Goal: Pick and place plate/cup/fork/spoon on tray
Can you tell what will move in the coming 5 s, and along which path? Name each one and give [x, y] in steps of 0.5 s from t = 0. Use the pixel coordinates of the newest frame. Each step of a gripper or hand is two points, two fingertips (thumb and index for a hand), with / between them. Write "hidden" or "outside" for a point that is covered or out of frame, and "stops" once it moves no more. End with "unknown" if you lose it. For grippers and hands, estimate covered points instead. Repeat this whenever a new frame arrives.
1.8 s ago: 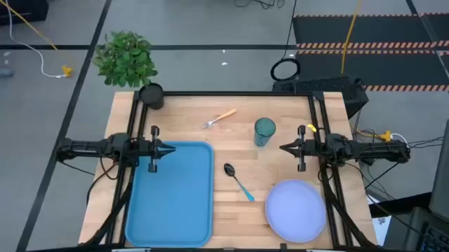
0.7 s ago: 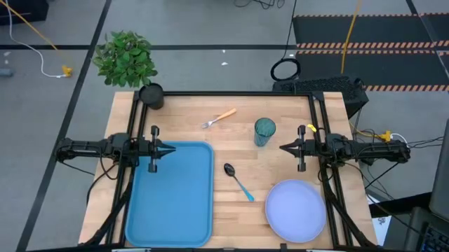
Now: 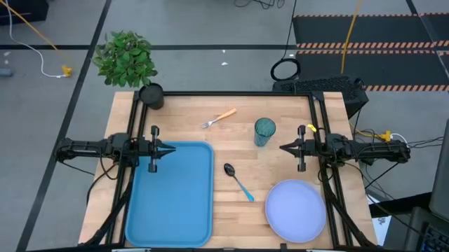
robot's left gripper: [176, 149]/[176, 151] [174, 147]/[174, 148] [162, 137]/[162, 139] [162, 126]/[162, 128] [207, 113]/[207, 115] [236, 117]/[236, 119] [240, 125]/[240, 126] [256, 119]/[255, 123] [261, 126]/[258, 134] [261, 130]/[256, 140] [259, 131]/[255, 136]
robot's right gripper: [279, 149]/[279, 149] [279, 149]/[279, 149] [279, 149]/[279, 149] [285, 138]/[285, 138] [285, 131]/[285, 131] [281, 137]/[281, 137] [278, 144]/[278, 144] stops

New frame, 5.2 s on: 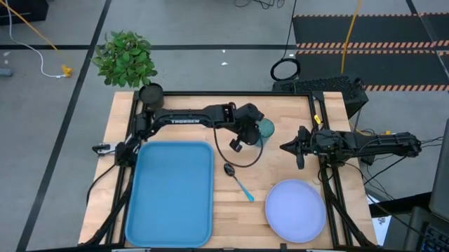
teal translucent cup: [263, 132] [257, 134] [244, 140] [210, 135] [196, 142] [193, 148] [194, 149] [198, 150] stops
robot's left gripper: [258, 134]/[256, 138] [254, 140]/[253, 140] [240, 146]/[240, 147] [208, 144]/[208, 145] [195, 154]/[195, 155] [185, 155]/[184, 155] [194, 159]/[194, 160] [199, 158]/[199, 159] [201, 153]/[200, 156] [208, 147]/[207, 156] [217, 166]/[216, 176]
robot's right gripper: [280, 147]/[280, 147] [280, 148]/[280, 148] [280, 149]/[280, 148] [280, 149]/[280, 149] [280, 149]/[280, 149] [280, 153]/[280, 153] [280, 153]/[280, 153] [278, 155]/[278, 155] [278, 160]/[278, 160] [279, 174]/[279, 173] [283, 179]/[283, 173]

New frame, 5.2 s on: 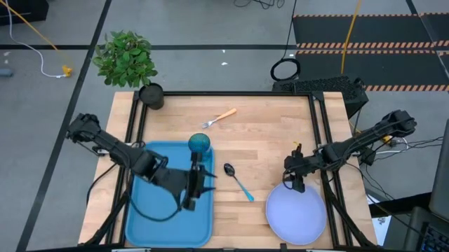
lavender plate: [296, 213] [296, 214] [297, 216] [297, 218] [293, 217] [282, 214] [265, 200] [257, 190] stops
robot's left gripper: [218, 178]/[216, 188] [216, 185]/[214, 195] [216, 185]/[214, 195] [216, 185]/[215, 195] [216, 185]/[214, 195] [221, 187]/[218, 197] [234, 197]/[231, 206] [241, 207]/[236, 220] [240, 211]/[234, 220] [237, 206]/[235, 209] [235, 210]/[235, 211]
robot's right gripper: [284, 179]/[284, 173] [283, 181]/[283, 176] [287, 184]/[287, 180] [283, 188]/[283, 184] [287, 188]/[286, 184] [282, 185]/[282, 185] [269, 167]/[269, 167] [267, 161]/[267, 161] [267, 163]/[267, 163] [268, 162]/[268, 162] [264, 164]/[264, 162]

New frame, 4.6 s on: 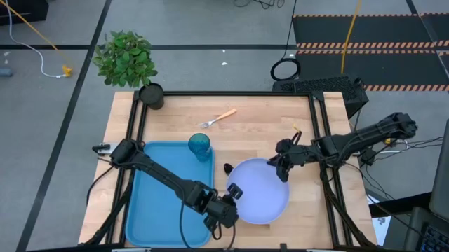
lavender plate: [257, 191] [255, 190] [253, 184] [250, 178] [244, 183] [227, 193] [209, 198] [195, 199] [182, 200] [179, 195] [179, 188]
robot's left gripper: [236, 208]/[235, 210] [235, 211]/[234, 212] [229, 215]/[229, 215] [238, 205]/[238, 205] [235, 215]/[235, 215] [219, 224]/[219, 225] [202, 237]/[202, 238] [181, 239]/[181, 239] [174, 232]/[174, 232] [172, 220]/[172, 220] [177, 215]/[177, 215]
robot's right gripper: [267, 163]/[267, 163] [262, 165]/[262, 162] [256, 153]/[257, 147] [263, 149]/[263, 142] [264, 153]/[264, 147] [264, 152]/[265, 146] [262, 157]/[262, 151] [260, 178]/[260, 173] [251, 195]/[251, 190] [251, 200]/[251, 194] [251, 199]/[251, 194]

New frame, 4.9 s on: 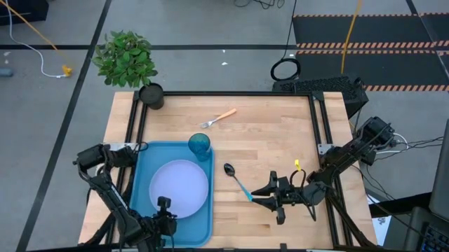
robot's left gripper: [177, 216]/[177, 217] [178, 212]/[178, 213] [178, 211]/[178, 214] [178, 207]/[178, 211] [176, 208]/[176, 213] [181, 193]/[181, 198] [183, 190]/[184, 194] [187, 183]/[188, 188] stops
robot's right gripper: [252, 199]/[251, 194] [251, 199]/[251, 194] [251, 199]/[251, 194] [251, 199]/[251, 194] [243, 181]/[243, 176] [233, 146]/[234, 141] [234, 118]/[235, 111] [229, 112]/[229, 105] stops

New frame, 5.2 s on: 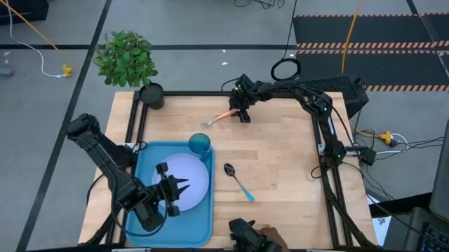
fork with orange handle: [220, 118] [221, 117] [221, 118] [229, 118] [241, 116] [244, 120] [245, 126] [246, 132] [244, 150] [239, 160] [237, 164]
human hand: [257, 243]/[255, 230] [258, 248]/[254, 237] [266, 251]/[263, 248] outside outside outside outside outside outside outside outside
robot's left gripper: [189, 180]/[190, 184] [190, 178]/[191, 183] [188, 181]/[189, 186] [188, 181]/[189, 186] [188, 181]/[189, 186] [197, 177]/[198, 182] [211, 171]/[212, 176] [227, 167]/[227, 177] [242, 153]/[243, 173] [246, 155]/[247, 171] [246, 158]/[247, 169]
robot's right gripper: [231, 115]/[230, 109] [236, 117]/[235, 114] [239, 122]/[239, 120] [243, 121]/[243, 119] [252, 118]/[253, 116] [260, 128]/[261, 126] [261, 135]/[262, 132] [254, 140]/[255, 137] [249, 155]/[248, 151] [244, 162]/[244, 158] [243, 166]/[242, 162]

